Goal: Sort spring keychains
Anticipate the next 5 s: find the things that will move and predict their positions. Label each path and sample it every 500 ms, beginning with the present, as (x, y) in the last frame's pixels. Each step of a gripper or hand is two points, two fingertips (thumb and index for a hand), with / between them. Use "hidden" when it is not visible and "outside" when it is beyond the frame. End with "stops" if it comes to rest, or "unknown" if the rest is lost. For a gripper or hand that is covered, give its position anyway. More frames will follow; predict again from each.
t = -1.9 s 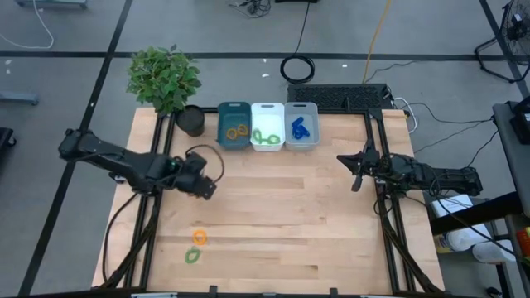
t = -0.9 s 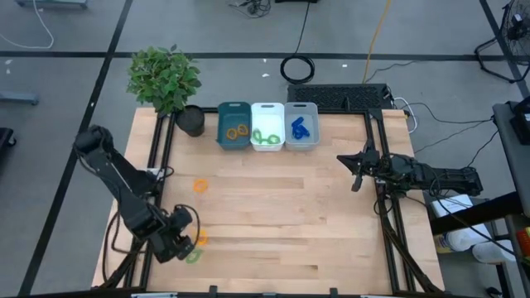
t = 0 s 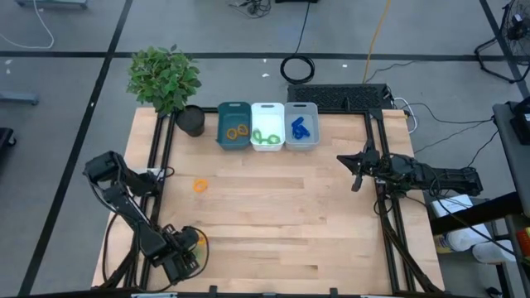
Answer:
robot's left gripper: (183, 245)/(190, 256) (187, 253)/(187, 254) (211, 251)/(211, 251) (244, 202)/(244, 202) (246, 137)/(246, 137) (255, 118)/(255, 118) (266, 118)/(266, 118) (265, 129)/(265, 129) (267, 124)/(268, 132) (265, 120)/(269, 136) (250, 126)/(255, 142)

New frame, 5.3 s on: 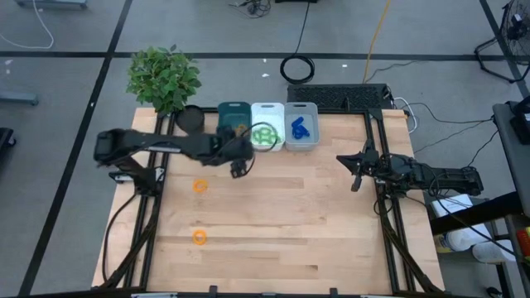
orange spring keychain: (200, 185) (200, 185) (200, 185) hidden hidden hidden (218, 183) (221, 171) hidden hidden hidden
robot's left gripper: (238, 139)/(245, 156) (222, 162)/(229, 180) (199, 170)/(210, 185) (193, 180)/(204, 193) (198, 187)/(208, 200) (202, 193)/(205, 197) (217, 187)/(217, 187) (223, 172)/(223, 172) (239, 153)/(239, 153) (241, 138)/(241, 138) (235, 134)/(235, 134)

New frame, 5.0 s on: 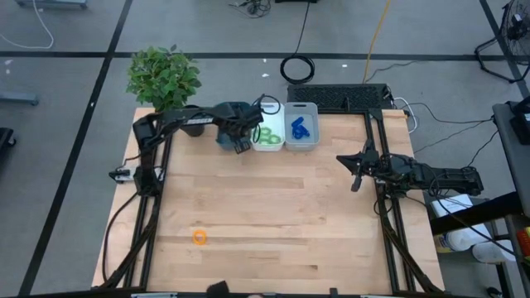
robot's left gripper: (235, 134)/(235, 134) (233, 131)/(236, 137) (228, 116)/(235, 131) (231, 121)/(241, 136) (216, 137)/(228, 151) (196, 163)/(209, 177) (198, 205)/(207, 216) (196, 223)/(203, 234) (193, 226)/(199, 235) (201, 231)/(202, 232) (217, 198)/(217, 198)

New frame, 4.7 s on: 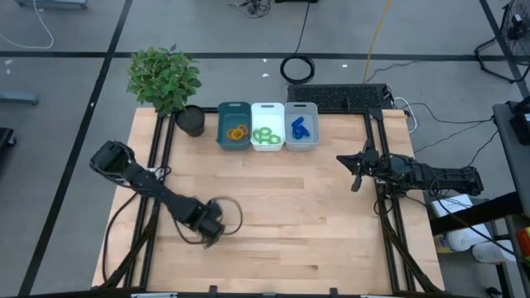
orange spring keychain: hidden hidden (233, 156) (236, 132) (236, 113) (236, 119) stops
hand on the right: outside outside outside outside (227, 296)/(219, 294) (234, 277)/(239, 272) (245, 291)/(243, 288) outside outside outside outside
robot's left gripper: (207, 224)/(207, 224) (221, 184)/(221, 184) (227, 145)/(227, 145) (232, 122)/(232, 122) (235, 106)/(235, 106) (237, 114)/(237, 114) (231, 108)/(234, 115) (227, 96)/(238, 112) (230, 114)/(241, 133) (226, 141)/(234, 161) (209, 147)/(216, 166)

